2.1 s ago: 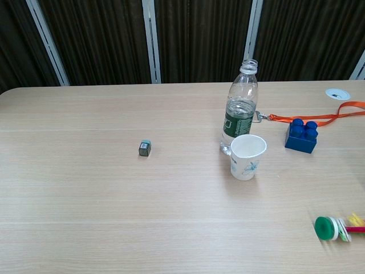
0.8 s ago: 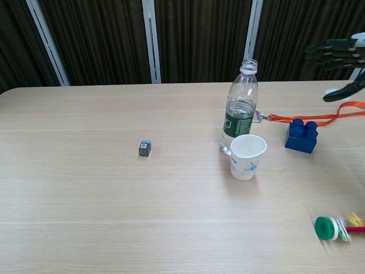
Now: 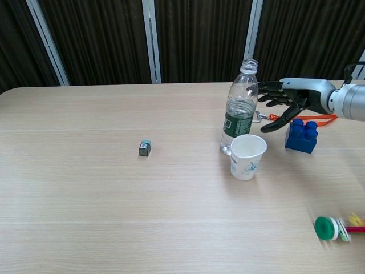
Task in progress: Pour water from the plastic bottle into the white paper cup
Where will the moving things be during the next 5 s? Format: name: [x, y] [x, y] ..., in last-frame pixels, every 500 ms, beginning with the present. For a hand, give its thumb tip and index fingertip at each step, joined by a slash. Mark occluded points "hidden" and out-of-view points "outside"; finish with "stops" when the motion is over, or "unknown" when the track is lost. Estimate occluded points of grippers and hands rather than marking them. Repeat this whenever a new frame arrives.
clear plastic water bottle with green label: [240, 109] [240, 109] [239, 109] [237, 108] [241, 100] [257, 75] [306, 77] [309, 108] [308, 105] [306, 106] [303, 106]
five-fingered robot hand: [261, 130]/[249, 87] [244, 126]/[237, 88] [229, 124]/[227, 89] [221, 120]/[220, 92] [222, 102]/[225, 91] [238, 82]/[241, 68] [285, 95]/[289, 66] [292, 124]/[285, 85] [293, 121]/[283, 87] [292, 122]/[281, 90] [291, 123]/[278, 91]

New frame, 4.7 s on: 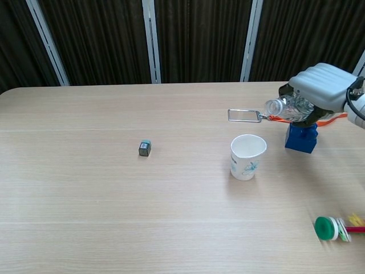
clear plastic water bottle with green label: [305, 106] [302, 106] [302, 105] [302, 105] [302, 107] [301, 104] [306, 95] [313, 95] [319, 99] [312, 110] [307, 118]
five-fingered robot hand: [291, 123]/[279, 91] [290, 122]/[278, 91] [291, 122]/[277, 91] [291, 122]/[277, 91] [292, 122]/[278, 92] [290, 121]/[278, 89] [287, 111]/[287, 77] [290, 107]/[293, 83] [294, 107]/[297, 94] [289, 117]/[291, 104] [284, 125]/[286, 111]

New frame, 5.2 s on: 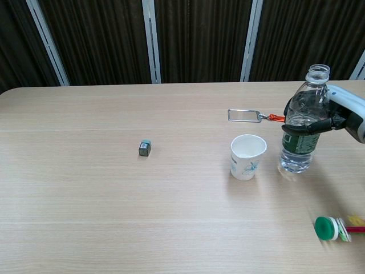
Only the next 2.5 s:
clear plastic water bottle with green label: [305, 121] [303, 126] [304, 128] [305, 132] [307, 132] [307, 132]
five-fingered robot hand: [282, 127]/[285, 114] [282, 131]/[284, 118] [282, 133]/[281, 114] [284, 138]/[282, 103] [301, 141]/[297, 83] [321, 144]/[310, 81]

